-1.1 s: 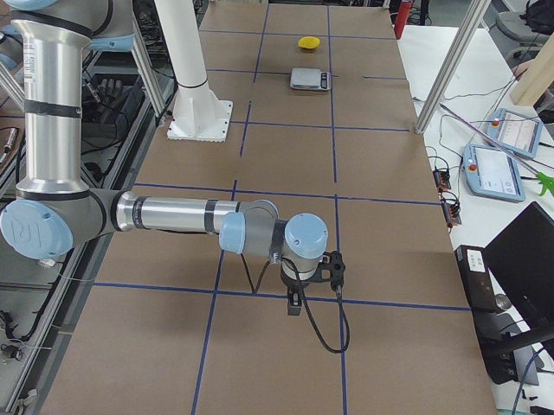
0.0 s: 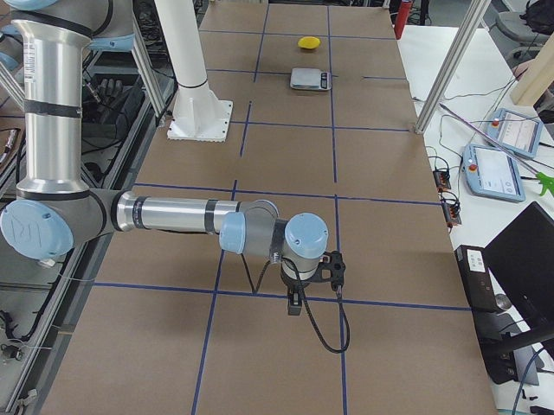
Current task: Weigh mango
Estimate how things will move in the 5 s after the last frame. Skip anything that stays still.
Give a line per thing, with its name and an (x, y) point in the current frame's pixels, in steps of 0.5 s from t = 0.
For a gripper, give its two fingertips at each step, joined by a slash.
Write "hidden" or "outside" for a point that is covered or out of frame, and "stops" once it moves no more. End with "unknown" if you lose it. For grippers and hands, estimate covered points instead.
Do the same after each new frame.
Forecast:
yellow mango: (309, 42) (309, 42) (309, 42) (309, 42) (309, 42) (309, 42) (309, 42) (308, 55) (306, 67) stops
right gripper: outside outside (319, 33)/(319, 27) (316, 39)/(316, 33) (312, 45)/(312, 39) (311, 46)/(312, 40) (310, 48)/(311, 41) (309, 60)/(310, 54) (308, 72)/(309, 66) (312, 55)/(313, 49) (316, 38)/(316, 32)

